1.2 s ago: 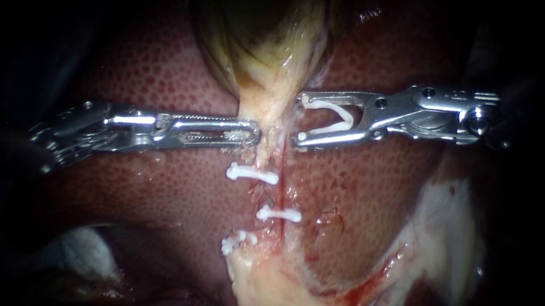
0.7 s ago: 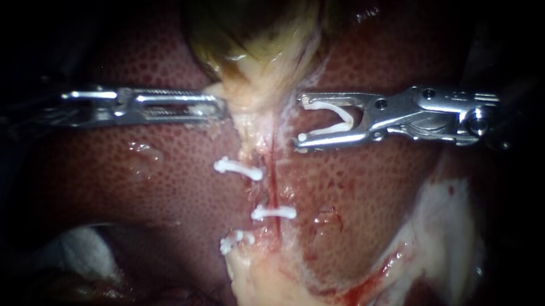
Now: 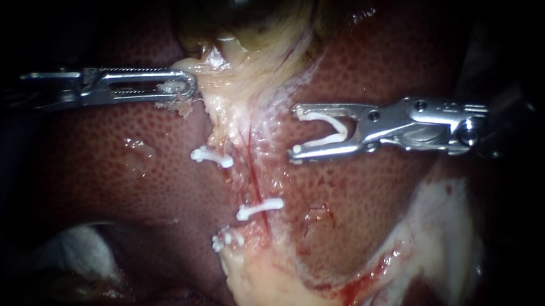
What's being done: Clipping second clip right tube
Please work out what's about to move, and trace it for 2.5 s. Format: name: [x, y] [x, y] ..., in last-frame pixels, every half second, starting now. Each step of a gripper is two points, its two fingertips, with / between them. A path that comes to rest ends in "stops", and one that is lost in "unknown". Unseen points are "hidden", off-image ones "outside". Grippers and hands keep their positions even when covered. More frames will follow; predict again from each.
open white surgical clip: [321, 130] [286, 189] [267, 203] [252, 212] [254, 209] [255, 206]
right gripper: [294, 110]/[289, 157] [267, 169]/[260, 210] [250, 184]/[241, 222] [232, 197]/[221, 237] [231, 203]/[224, 228] [229, 208]/[228, 219]

